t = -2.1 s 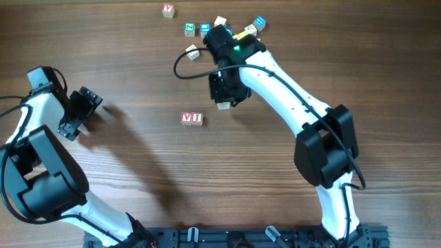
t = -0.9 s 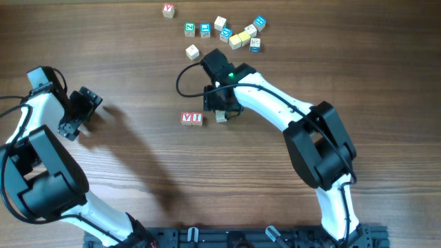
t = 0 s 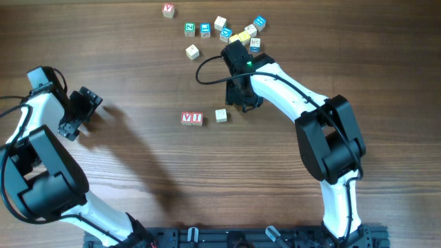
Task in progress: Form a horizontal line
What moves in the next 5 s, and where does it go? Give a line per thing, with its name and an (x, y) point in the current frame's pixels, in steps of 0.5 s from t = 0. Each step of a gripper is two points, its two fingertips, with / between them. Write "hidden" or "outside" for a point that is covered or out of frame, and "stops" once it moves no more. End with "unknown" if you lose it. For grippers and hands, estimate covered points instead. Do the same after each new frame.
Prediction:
white letter block: (221, 116) (221, 116) (221, 116) (219, 116) (216, 117) (214, 118) (211, 118) stops
robot's right gripper: (232, 100)/(248, 101) (241, 103)/(242, 103) (230, 111)/(230, 111) (228, 113)/(228, 113) (223, 116)/(223, 116) (224, 114)/(224, 114) (217, 120)/(217, 120) (222, 117)/(223, 117) (225, 114)/(226, 114) stops

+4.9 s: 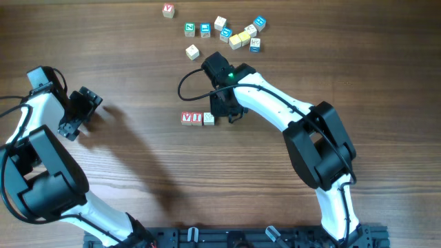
robot's right gripper: (224, 111)/(225, 111) (224, 111)/(225, 111) (217, 114)/(218, 114) (217, 120)/(217, 120) (215, 122)/(215, 122) (215, 121)/(216, 121) (217, 118)/(218, 118) (217, 117)/(217, 117) (232, 115)/(234, 115) (235, 112)/(240, 112) (235, 112)/(240, 112)

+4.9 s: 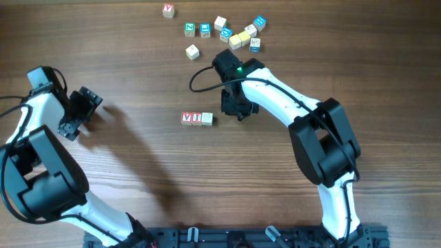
robot's right gripper: (235, 112)/(240, 112) (235, 112)/(240, 112) (235, 112)/(240, 112) (235, 112)/(240, 112) (230, 75)/(230, 75) (235, 16)/(241, 16) (241, 13)/(255, 14) (227, 27)/(242, 27) (211, 50)/(227, 48) (218, 51)/(230, 47) (218, 51)/(231, 47)

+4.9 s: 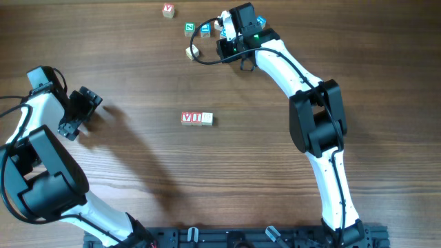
yellow letter block: hidden (225, 53) (225, 53) (225, 53) (225, 53) (225, 53) (225, 53) hidden hidden hidden (247, 85)
robot's right gripper: (218, 51)/(230, 47) (224, 48)/(229, 46) (231, 49)/(234, 48) (251, 84)/(255, 84) (251, 104)/(255, 104) (238, 106)/(243, 106) (223, 78)/(245, 74) (217, 44)/(236, 36) (219, 52)/(231, 46) (222, 54)/(230, 51) (239, 64)/(248, 62)

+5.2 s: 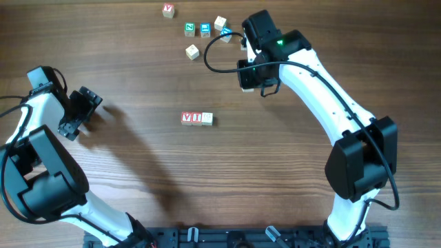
yellow letter block: (247, 85) (242, 112) (239, 118) (238, 118) (238, 118) (236, 118) (234, 120) stops
robot's right gripper: (244, 83)/(253, 82) (237, 112)/(245, 112) (236, 115)/(245, 116) (235, 115)/(244, 115) (235, 115)/(244, 115) (233, 114)/(241, 115) (227, 113)/(240, 113) (224, 103)/(252, 105) (231, 98)/(260, 102) stops

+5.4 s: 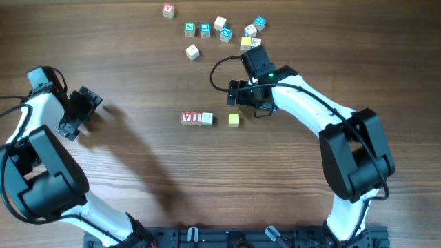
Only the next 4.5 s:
yellow letter block: (234, 120) (234, 120) (234, 120) (233, 120) (232, 120) (229, 120) (224, 120) (219, 120) stops
robot's right gripper: (231, 98)/(261, 102) (232, 98)/(260, 102) (245, 107)/(255, 109) (244, 119)/(247, 120) (242, 119)/(242, 119) (231, 120)/(231, 120) (231, 121)/(231, 121) (225, 122)/(225, 122) (227, 118)/(227, 118) (240, 105)/(240, 105)

